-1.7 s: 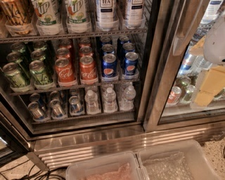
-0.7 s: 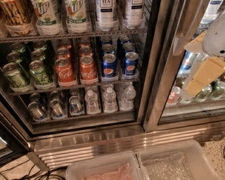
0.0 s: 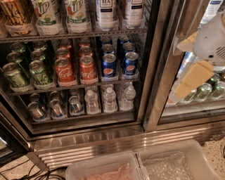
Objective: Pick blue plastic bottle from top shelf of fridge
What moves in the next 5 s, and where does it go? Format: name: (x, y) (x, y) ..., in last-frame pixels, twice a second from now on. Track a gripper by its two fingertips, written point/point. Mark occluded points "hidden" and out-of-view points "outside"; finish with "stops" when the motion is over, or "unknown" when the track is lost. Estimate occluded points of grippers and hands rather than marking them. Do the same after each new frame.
robot gripper with yellow fingers: (171, 99)/(178, 46) (148, 105)/(166, 49) (139, 102)/(162, 44) (131, 113)/(156, 51) (123, 114)/(155, 55) (114, 110)/(155, 58) (106, 105)/(155, 60) (105, 92)/(161, 55) (112, 76)/(179, 50) (117, 66)/(187, 43) (115, 60)/(188, 38)

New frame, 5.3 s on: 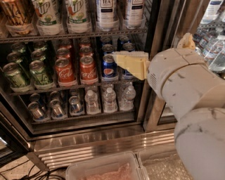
robot gripper with yellow fingers: (114, 54)/(188, 34) (131, 41)/(188, 30) (136, 35)/(185, 28) (129, 32)/(170, 24) (128, 24)/(155, 17) (123, 19)/(150, 10) (122, 15)/(149, 6) (122, 13)/(149, 3) (122, 12)/(149, 2) (124, 10)/(149, 1) (124, 8)/(148, 0)

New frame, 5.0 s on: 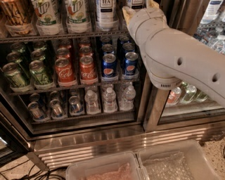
robot gripper with yellow fingers: (124, 8)/(148, 0) (123, 6)/(148, 0) (122, 5)/(148, 0) (122, 5)/(148, 0) (122, 4)/(147, 0) (122, 4)/(147, 0) (121, 4)/(146, 0) (122, 3)/(146, 0) (122, 3)/(146, 0) (122, 3)/(145, 0) (120, 1)/(144, 0)

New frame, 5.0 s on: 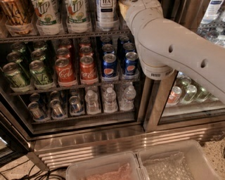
tea bottle with blue and white label: (133, 5) (133, 3) (133, 1) (133, 0) (133, 1) (133, 8) (133, 15) (130, 21) (127, 28) (125, 35) (125, 50)
robot gripper with yellow fingers: (120, 1)/(144, 0) (119, 0)/(145, 0) (118, 0)/(145, 0) (117, 0)/(146, 0) (117, 0)/(147, 0) (117, 9)/(147, 5) (117, 19)/(148, 11) (113, 28)/(144, 20) (110, 38)/(142, 30) (109, 47)/(139, 40) (109, 61)/(139, 54)

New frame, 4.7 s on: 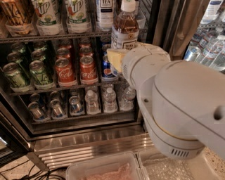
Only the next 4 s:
tea bottle with blue and white label: (125, 38) (125, 56) (126, 64) (131, 74) (130, 83) (127, 93) (123, 102) (120, 109) (111, 122)
robot gripper with yellow fingers: (108, 50)/(138, 43) (110, 67)/(139, 60) (111, 74)/(139, 67) (116, 82)/(144, 76) (116, 91)/(143, 86) (113, 100)/(140, 95) (111, 109)/(136, 104) (108, 115)/(132, 109) (100, 128)/(123, 122)

